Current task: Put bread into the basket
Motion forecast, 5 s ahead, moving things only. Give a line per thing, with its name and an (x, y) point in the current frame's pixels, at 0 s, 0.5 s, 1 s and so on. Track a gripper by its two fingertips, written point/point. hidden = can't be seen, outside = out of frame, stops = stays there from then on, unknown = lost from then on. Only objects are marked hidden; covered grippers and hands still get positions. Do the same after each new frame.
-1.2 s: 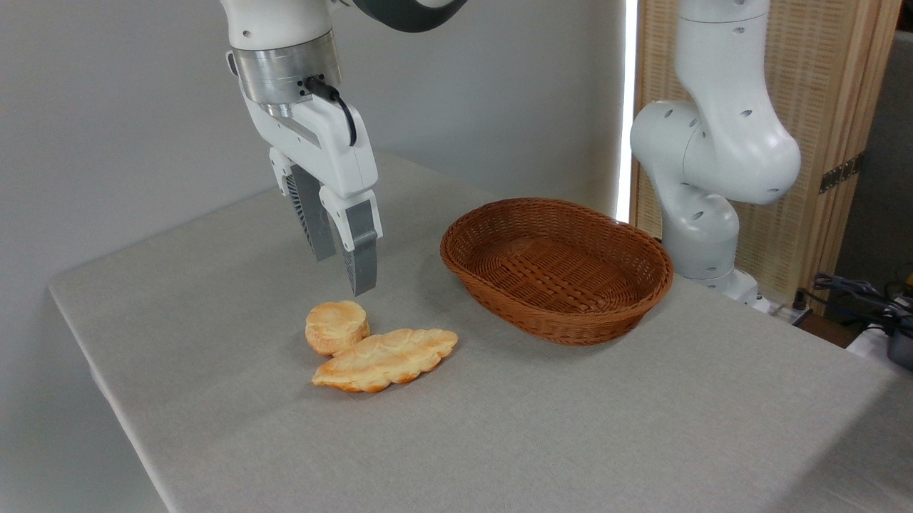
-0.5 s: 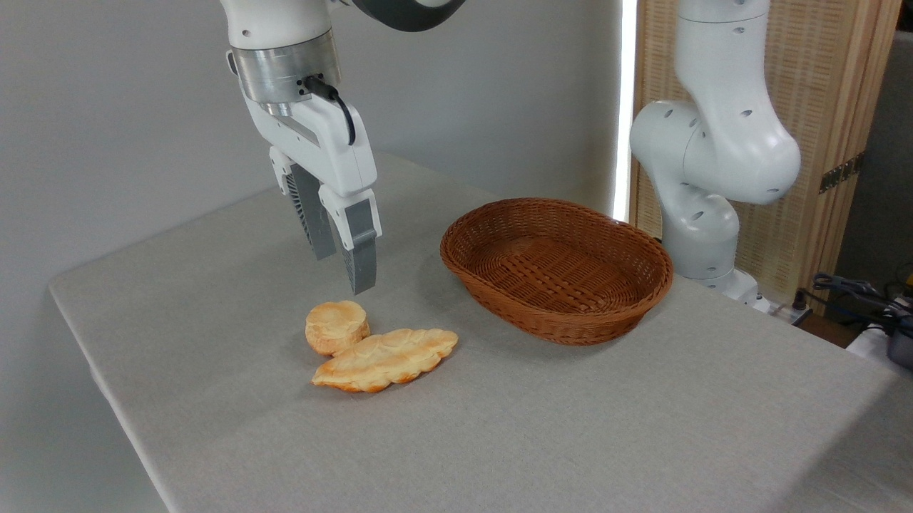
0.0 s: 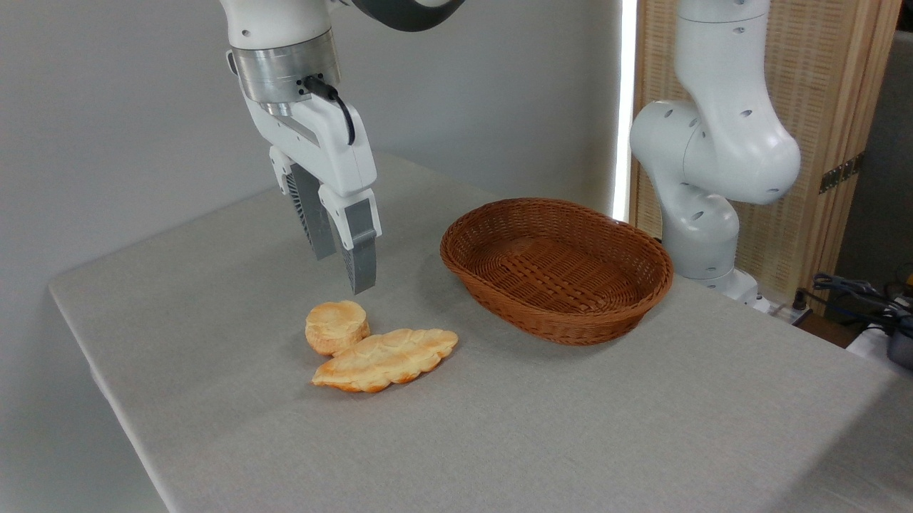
robot gripper: (362, 292)/(324, 259) (362, 292)/(324, 259) (365, 292)/(326, 259) (367, 291)/(328, 258) (368, 291)/(330, 258) (366, 291)/(328, 258) (349, 301)/(313, 266) (338, 317)/(309, 282) (336, 330)/(314, 294) (333, 338)/(320, 303) (324, 344)/(320, 311)

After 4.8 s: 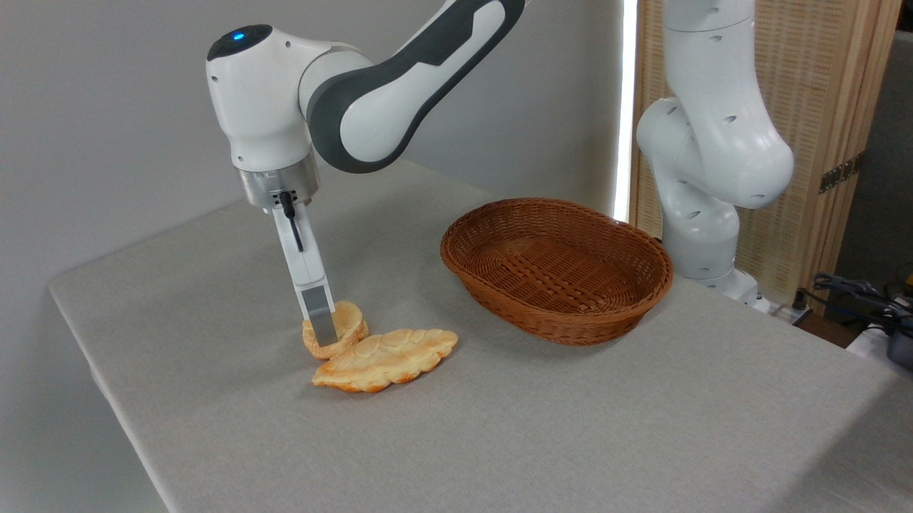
round bread roll: (335, 329) (333, 330) (333, 330) (333, 329) (334, 328) (345, 306) (385, 264) (455, 242) (491, 238) (497, 260) (498, 259)
robot gripper: (327, 343)/(321, 309) (320, 344)/(318, 314) (318, 344)/(318, 317) (319, 342)/(319, 317) (321, 341)/(321, 318) (335, 318)/(330, 296) (379, 275)/(361, 256) (451, 255)/(428, 239) (493, 247)/(462, 232) (491, 250)/(451, 229) (445, 258)/(403, 231)

